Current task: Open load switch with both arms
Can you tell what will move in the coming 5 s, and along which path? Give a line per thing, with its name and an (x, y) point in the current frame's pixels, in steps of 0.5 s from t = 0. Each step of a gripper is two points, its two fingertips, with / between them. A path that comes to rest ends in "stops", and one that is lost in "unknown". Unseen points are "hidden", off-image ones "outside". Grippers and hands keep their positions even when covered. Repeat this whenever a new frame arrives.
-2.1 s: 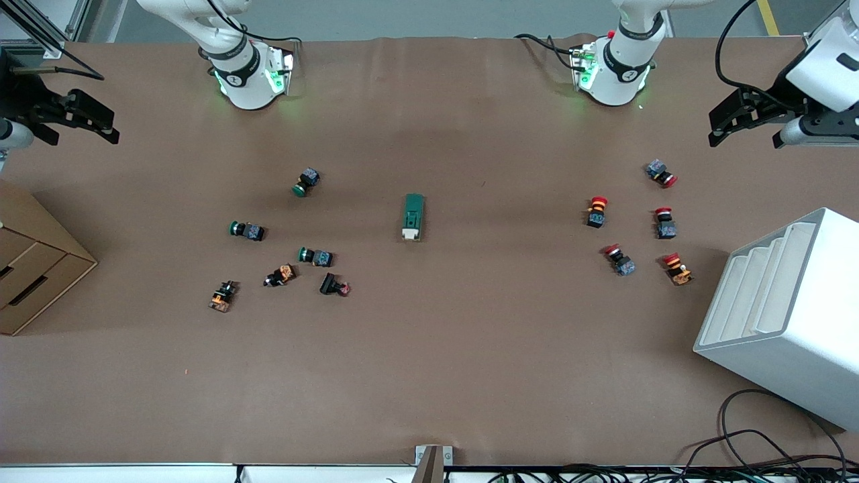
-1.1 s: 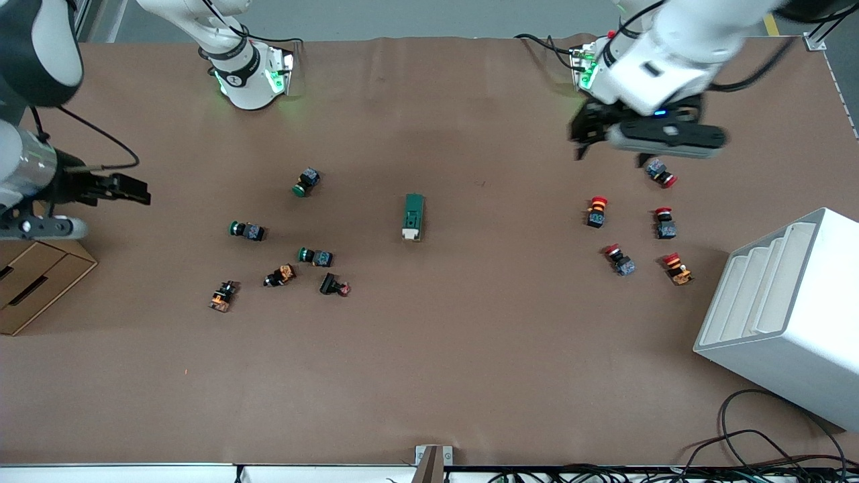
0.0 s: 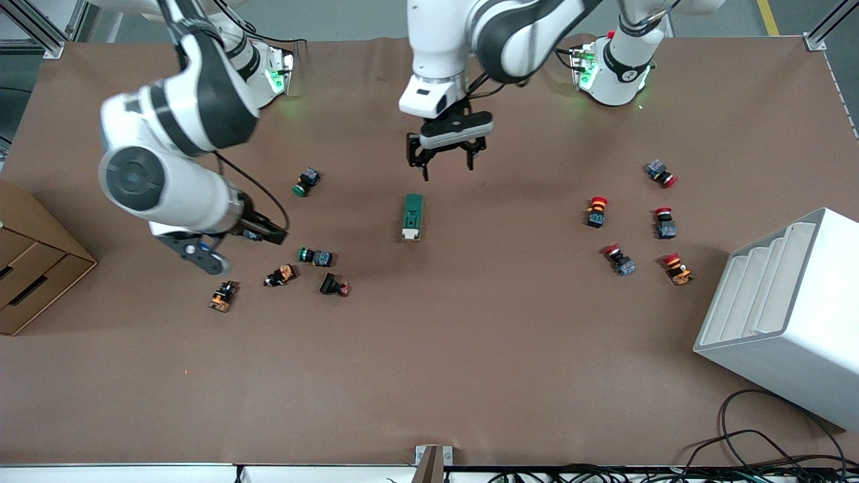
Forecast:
robot's left gripper: (428, 179)/(469, 168) (404, 182)/(440, 173) (400, 182)/(433, 175) (405, 199)/(438, 195) (403, 204)/(435, 203) (402, 201)/(434, 199) stops
robot's right gripper: (243, 208)/(280, 232) (307, 216)/(334, 247) (370, 224)/(386, 259) (397, 222)/(408, 256) (408, 206)/(419, 239) (404, 208)/(414, 241) (400, 204)/(411, 237) (394, 183)/(407, 215) (395, 174)/(410, 206) stops

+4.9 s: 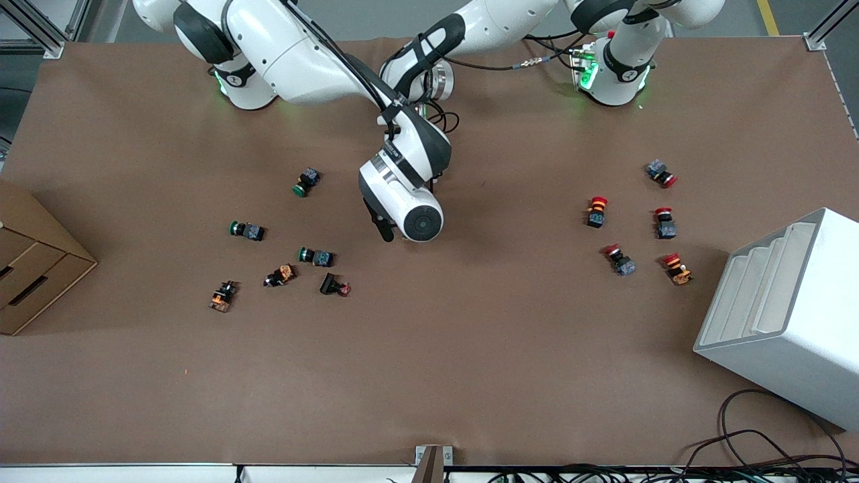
robot's left gripper: (399, 195)/(431, 194) (398, 196)/(430, 194) (399, 197)/(431, 195) (392, 199)/(427, 193) (398, 205)/(436, 196) (428, 215)/(473, 207) (492, 205)/(544, 199) (588, 198)/(645, 194) (644, 198)/(700, 192) (718, 174)/(778, 166) (749, 152)/(810, 150)
robot's right gripper: (398, 171)/(413, 201) (395, 176)/(411, 206) (324, 216)/(354, 242) (220, 241)/(261, 258) (113, 255)/(158, 258) (70, 232)/(121, 235) (72, 231)/(122, 233) (68, 232)/(118, 234) (58, 231)/(111, 234) (57, 218)/(112, 219) (58, 198)/(114, 198)

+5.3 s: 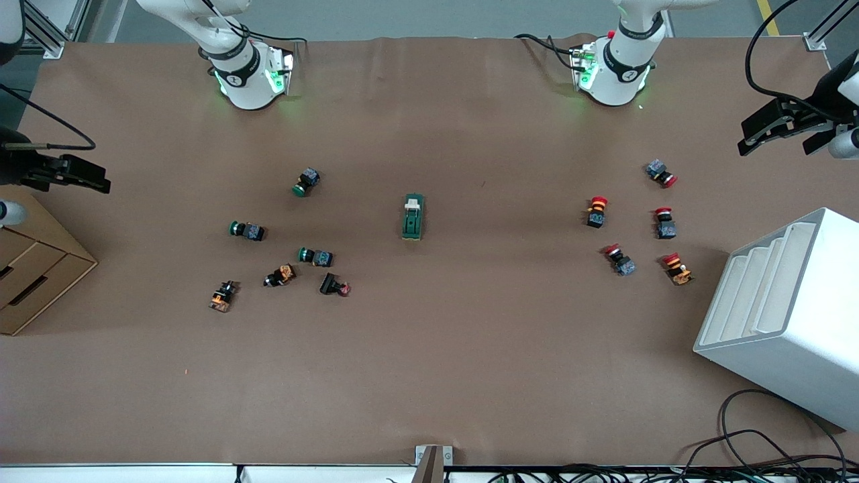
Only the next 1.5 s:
robot's left gripper: (747, 148)/(808, 146) (722, 136)/(783, 137) (714, 125)/(774, 127) unknown
robot's right gripper: (51, 186)/(107, 187) (35, 158)/(93, 160) (37, 141)/(97, 143) unknown

